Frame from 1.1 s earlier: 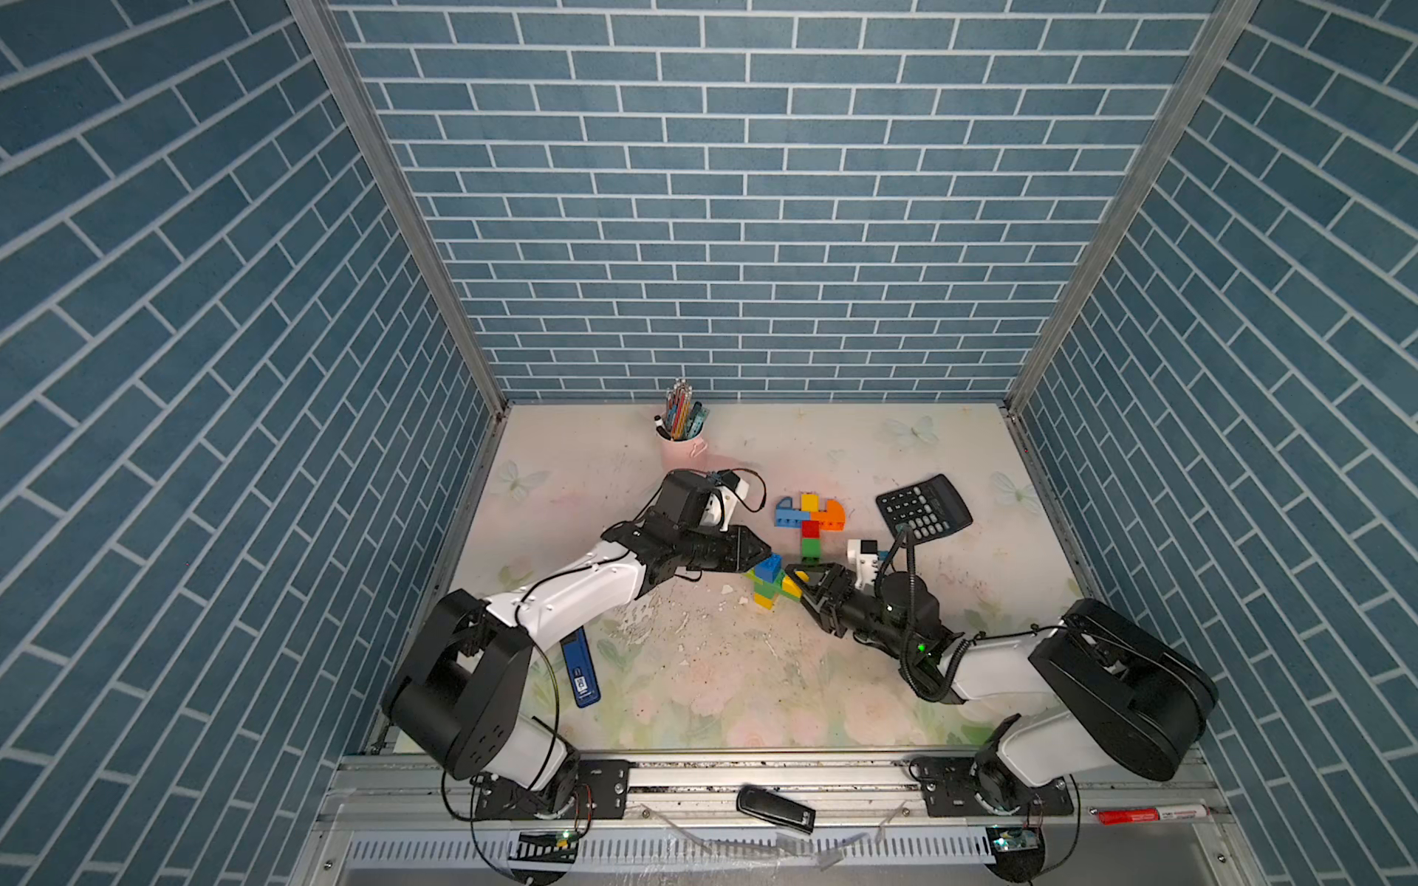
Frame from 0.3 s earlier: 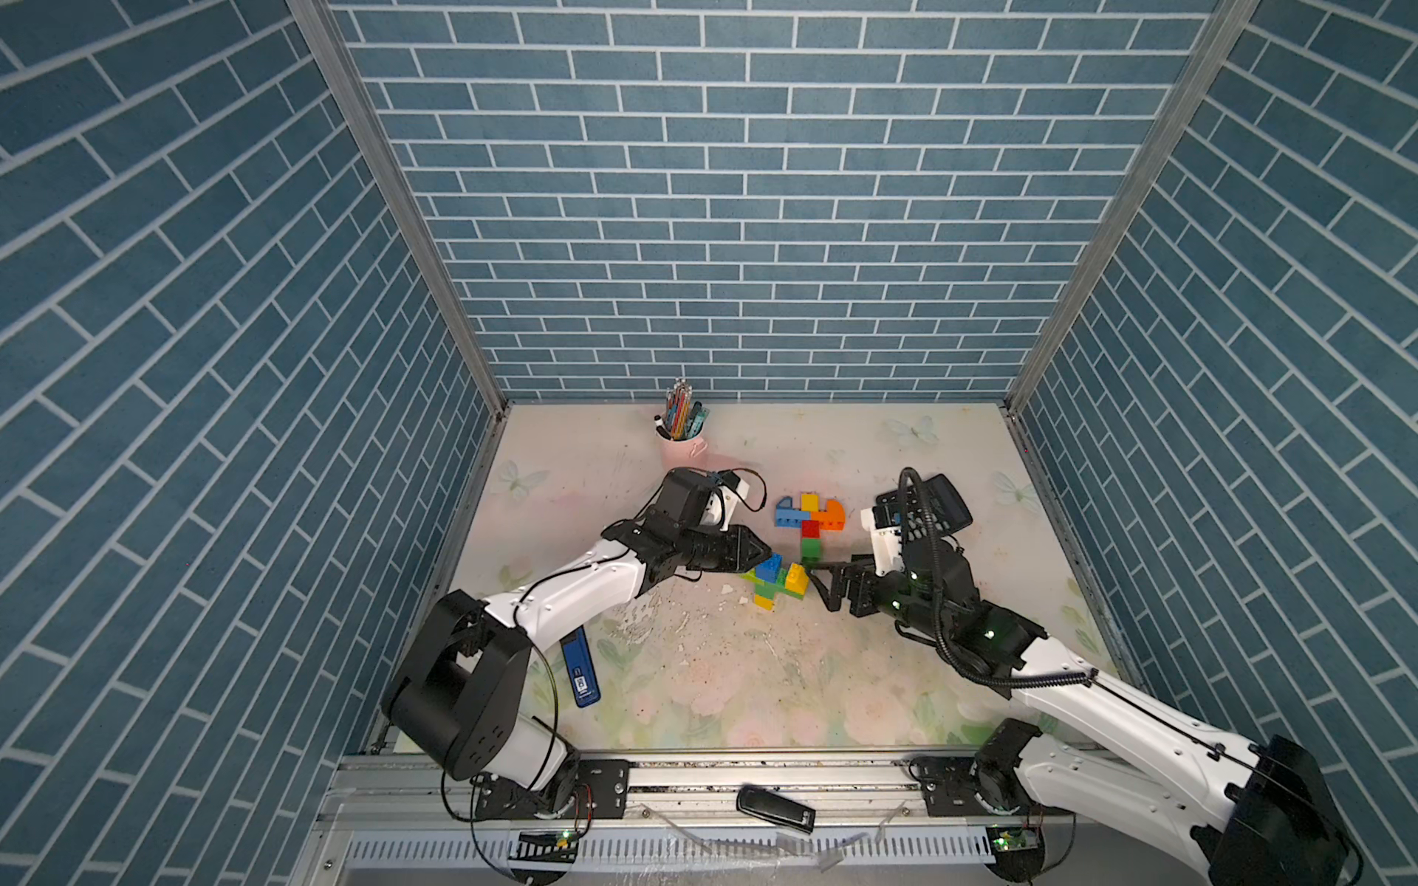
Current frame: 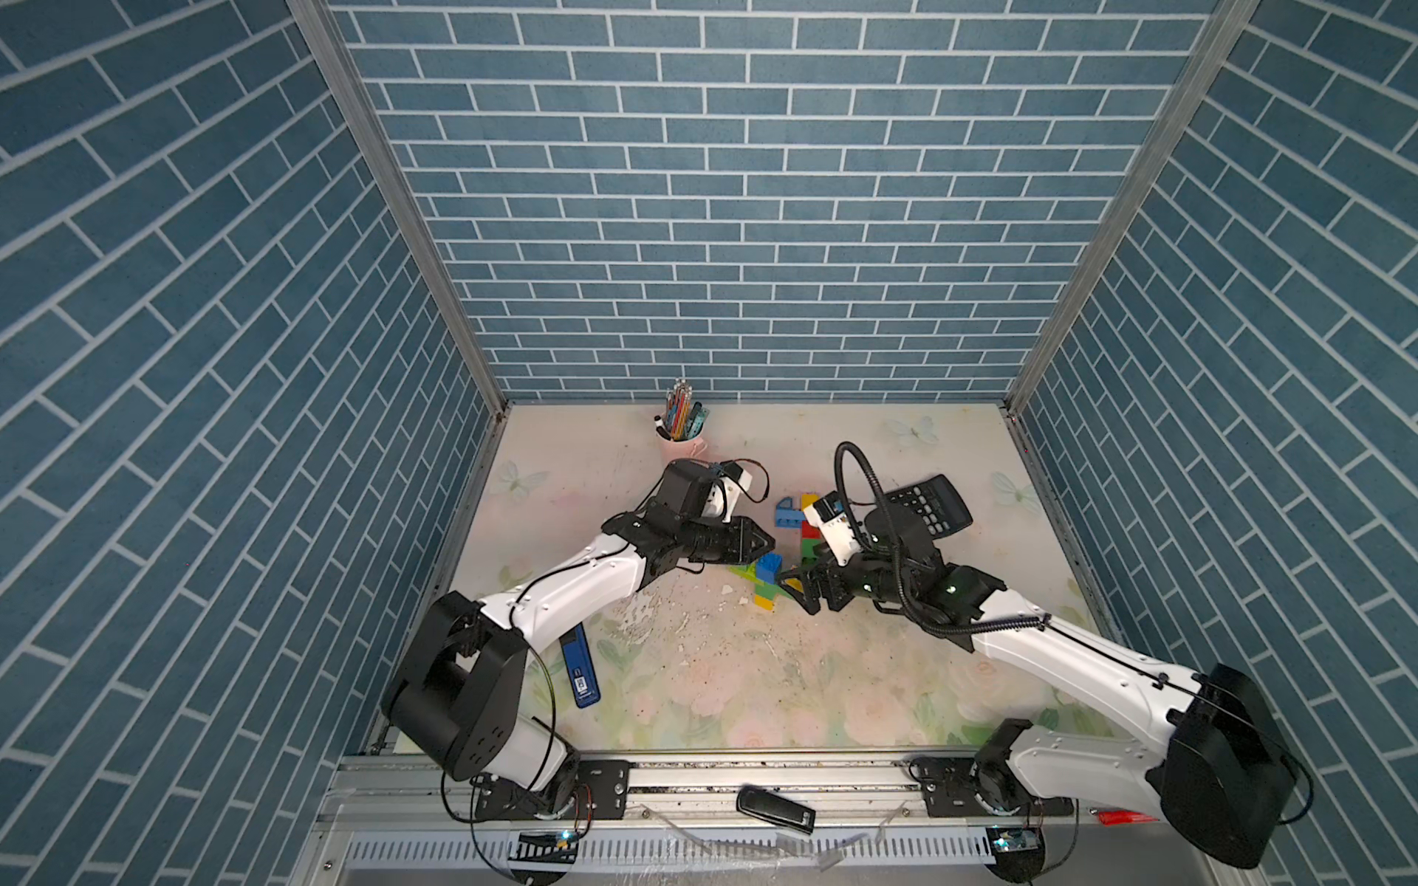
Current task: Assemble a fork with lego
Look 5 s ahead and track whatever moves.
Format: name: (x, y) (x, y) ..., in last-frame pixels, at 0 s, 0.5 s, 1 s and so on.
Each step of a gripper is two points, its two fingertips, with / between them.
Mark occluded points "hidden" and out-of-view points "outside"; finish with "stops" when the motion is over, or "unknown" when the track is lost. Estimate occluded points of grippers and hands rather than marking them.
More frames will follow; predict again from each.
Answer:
green, blue and yellow lego fork: (769, 580) (766, 577) (766, 577) (765, 578) (763, 587) (745, 591) (740, 586) (737, 579) stops
robot's left gripper: (765, 544)/(774, 544) (727, 530)/(737, 529) (713, 556)/(722, 555) (714, 558)/(724, 557) (702, 558)/(722, 556) (676, 587)/(713, 587) (674, 598)/(711, 598) (683, 600)/(719, 600) (696, 606)/(728, 606) (719, 601)/(749, 604) (705, 579)/(748, 584)
robot's right gripper: (778, 577)/(813, 551) (766, 572)/(786, 549) (757, 576)/(773, 555) (761, 576)/(771, 562) (758, 581)/(769, 567) (747, 567)/(754, 561) (744, 558)/(750, 556) (737, 541)/(752, 540) (775, 519)/(800, 513) (809, 523)/(839, 515) (855, 514)/(900, 509)

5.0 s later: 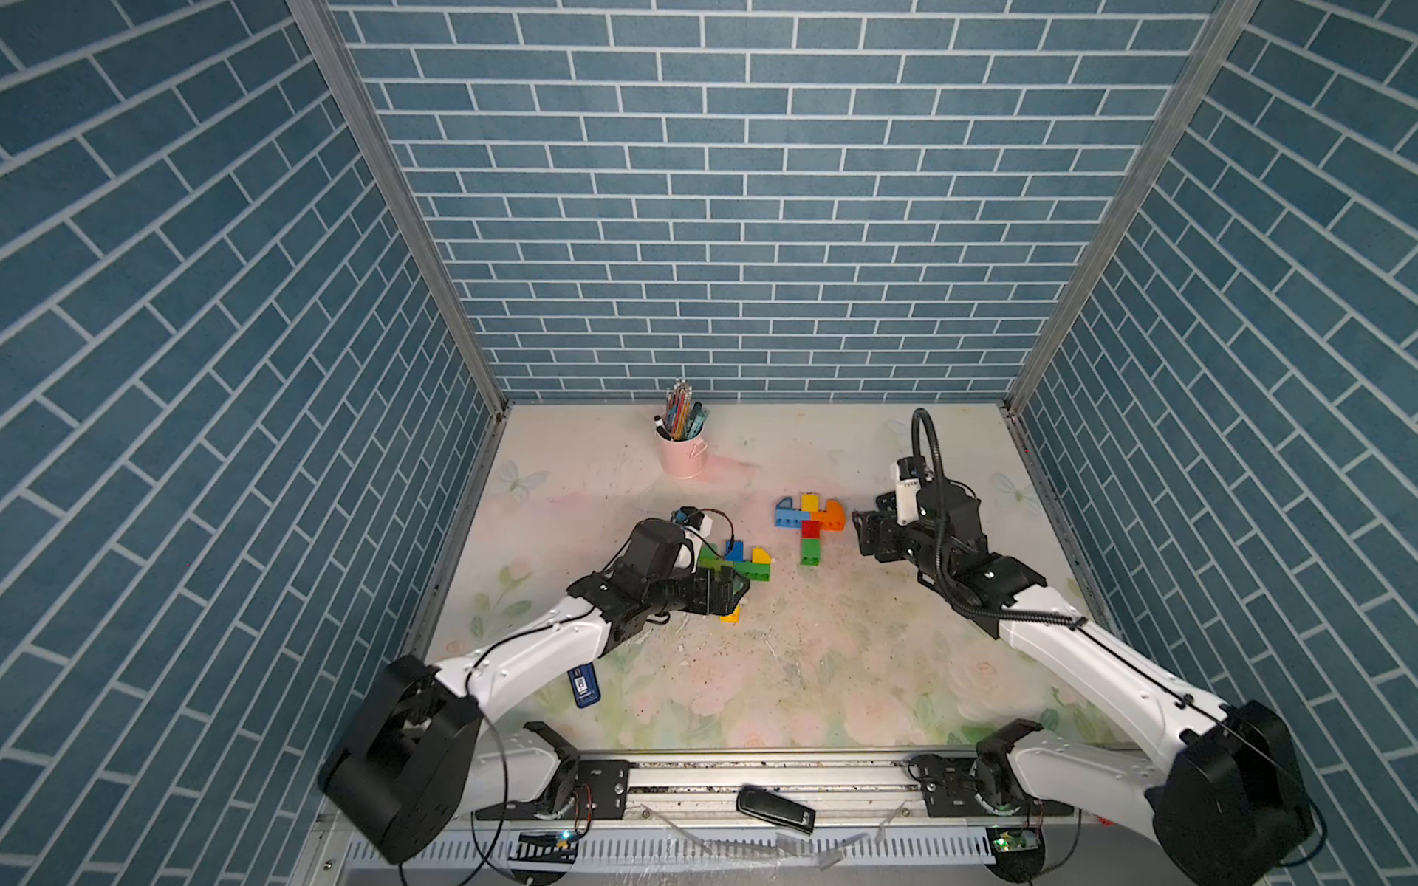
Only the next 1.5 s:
robot's left gripper: (705, 579)/(748, 584) (581, 515)/(642, 518) (547, 538)/(602, 537) (545, 520)/(599, 516)
robot's right gripper: (855, 514)/(900, 509) (940, 518)/(990, 522) (959, 530)/(1009, 540) (953, 522)/(1008, 532)

